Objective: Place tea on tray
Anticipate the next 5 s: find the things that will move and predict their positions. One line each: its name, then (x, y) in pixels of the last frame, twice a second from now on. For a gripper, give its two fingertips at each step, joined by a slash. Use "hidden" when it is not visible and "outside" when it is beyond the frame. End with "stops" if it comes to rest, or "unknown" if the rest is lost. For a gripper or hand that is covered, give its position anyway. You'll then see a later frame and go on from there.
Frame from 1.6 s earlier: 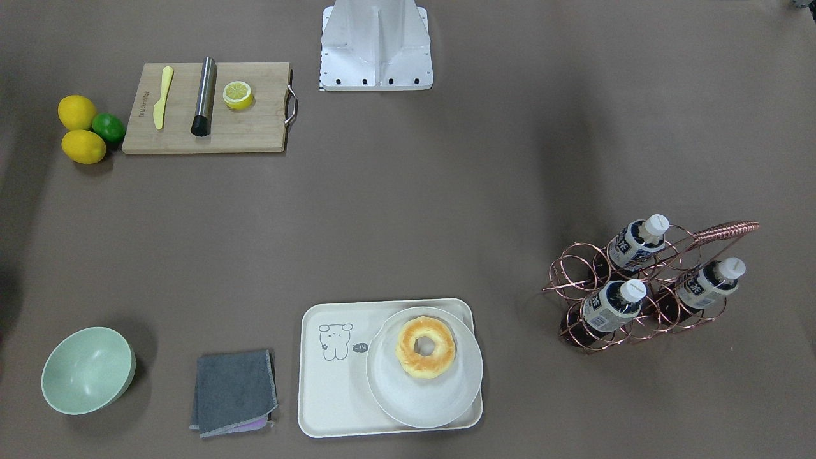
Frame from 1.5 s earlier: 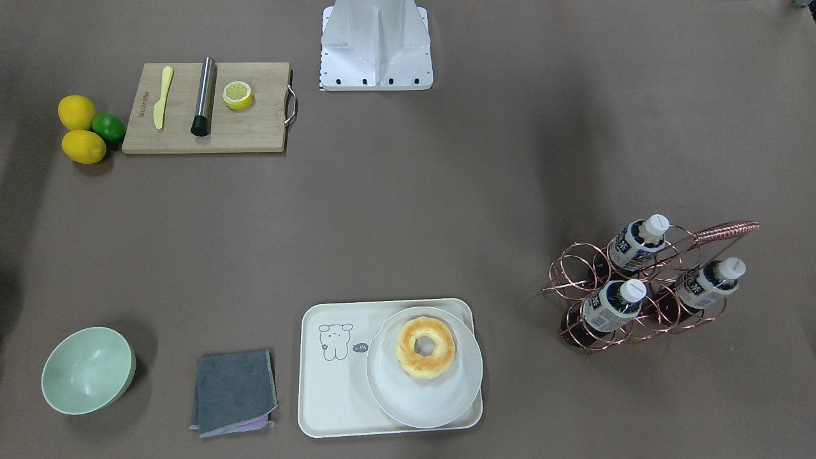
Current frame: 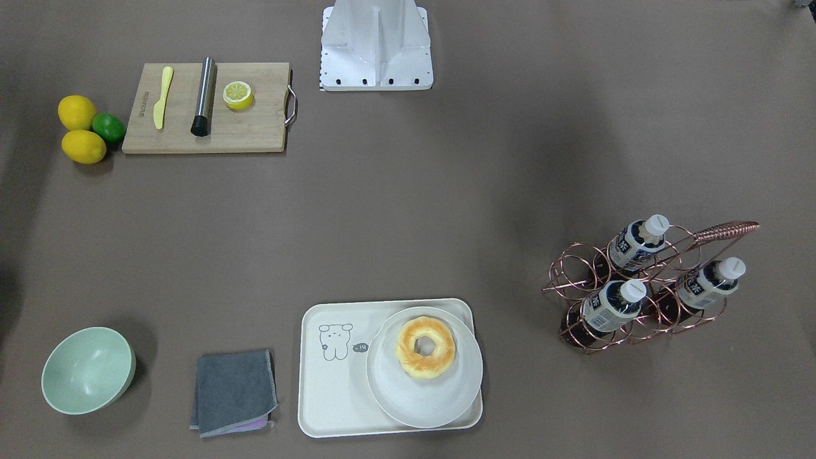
tea bottle with white cap: (630, 250) (630, 250) (630, 250) (630, 250) (630, 250) (630, 250) (630, 250) (633, 247) (640, 239) (648, 231) (607, 211)
robot's left gripper: outside (812, 175)/(756, 172) (733, 199)/(677, 197) (709, 224)/(654, 223) (669, 223)/(622, 222) (670, 222)/(626, 220) (668, 224)/(629, 221) (670, 226)/(633, 224) (659, 227)/(640, 226) (681, 217)/(661, 216) (674, 169)/(650, 168)

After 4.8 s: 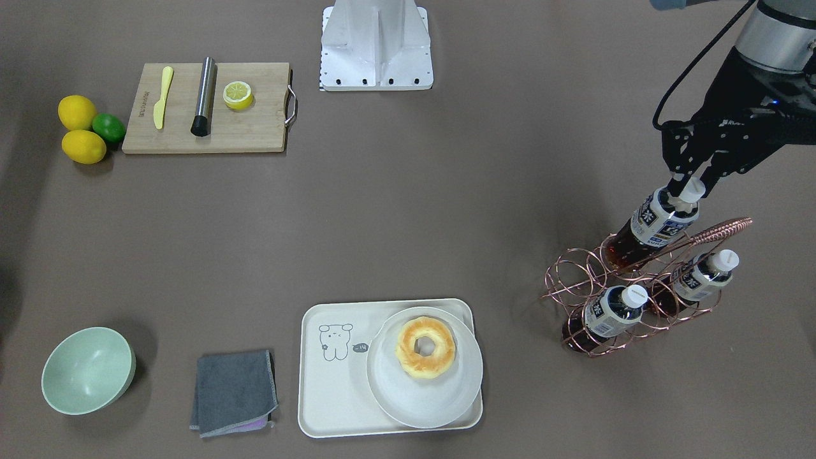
tea bottle with white cap: (653, 227) (547, 189) (464, 165) (415, 159) (380, 156) (382, 159) stops
robot's left gripper: (693, 196)/(670, 195) (599, 138)/(577, 138) (458, 131)/(438, 133) (396, 125)/(378, 126) (388, 125)/(371, 126) (390, 130)/(373, 131) (395, 131)/(370, 132) (444, 134)/(396, 133) (631, 164)/(573, 158) (793, 170)/(731, 159) outside/(807, 165)
robot's right gripper: outside outside outside outside outside outside outside outside outside (194, 163)/(134, 178) (331, 119)/(275, 128)

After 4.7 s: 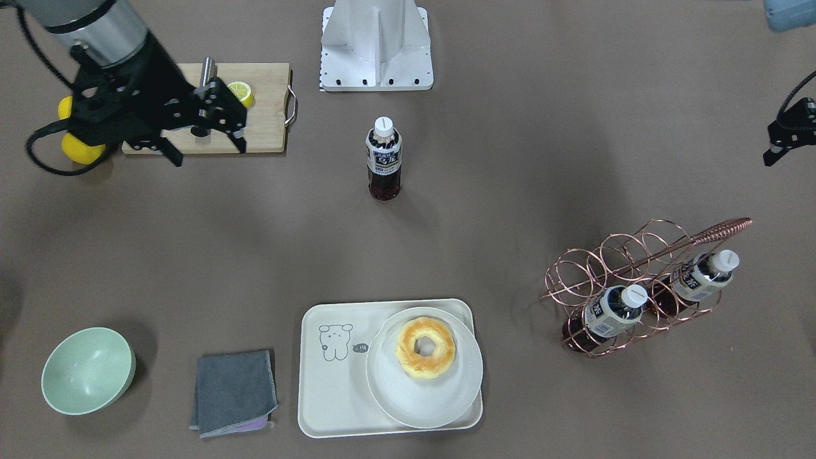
tea bottle with white cap: (384, 162) (384, 162) (384, 162) (384, 162) (378, 175) (367, 200) (356, 225) (336, 282) (310, 356) (316, 358) (321, 360)
robot's left gripper: outside/(768, 162) outside/(810, 166) outside/(811, 163) outside/(809, 157) outside/(805, 152) outside/(805, 151) outside/(806, 151) outside/(802, 138) stops
robot's right gripper: (247, 150)/(188, 162) (351, 110)/(296, 120) (399, 107)/(348, 114) (406, 119)/(362, 124) (400, 128)/(366, 131) (393, 131)/(375, 133) (374, 164)/(354, 165) (345, 275)/(323, 276) (314, 335)/(291, 337) (321, 344)/(298, 346) (332, 344)/(309, 345)

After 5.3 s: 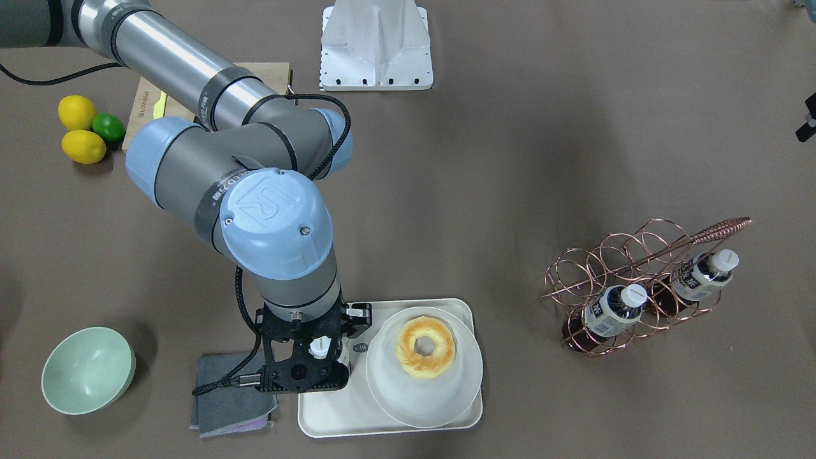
robot's left gripper: outside/(800, 139) outside/(799, 139) outside/(799, 141) outside outside outside outside outside outside stops
robot's right gripper: (334, 341)/(311, 343) (358, 332)/(295, 338) (301, 293)/(232, 301) (40, 262)/outside outside outside outside outside outside outside outside

